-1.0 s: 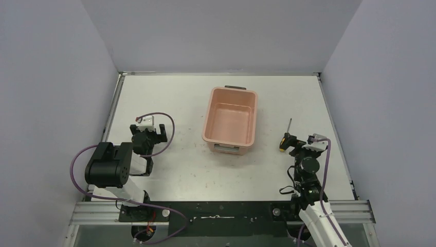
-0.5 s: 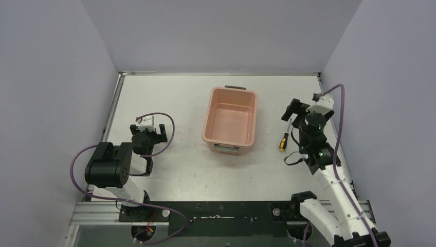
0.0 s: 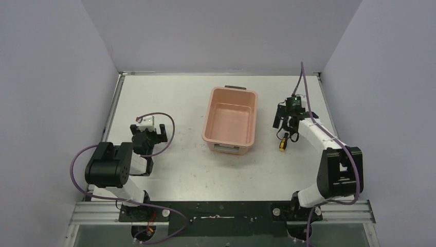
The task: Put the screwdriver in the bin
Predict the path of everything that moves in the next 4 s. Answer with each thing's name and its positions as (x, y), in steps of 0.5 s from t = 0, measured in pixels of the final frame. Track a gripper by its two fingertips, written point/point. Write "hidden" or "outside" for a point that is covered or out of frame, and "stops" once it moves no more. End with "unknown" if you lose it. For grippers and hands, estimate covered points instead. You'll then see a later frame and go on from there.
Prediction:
screwdriver with yellow and black handle: (285, 136) (285, 136) (285, 117) (242, 115) (231, 125) (233, 129) stops
right gripper: (275, 127)/(300, 130) (283, 136)/(288, 137) (283, 118)/(288, 119) (239, 117)/(245, 117) (228, 128)/(234, 127) (229, 133)/(235, 131) (230, 132)/(255, 131) (255, 123)/(286, 124) (278, 137)/(310, 141)

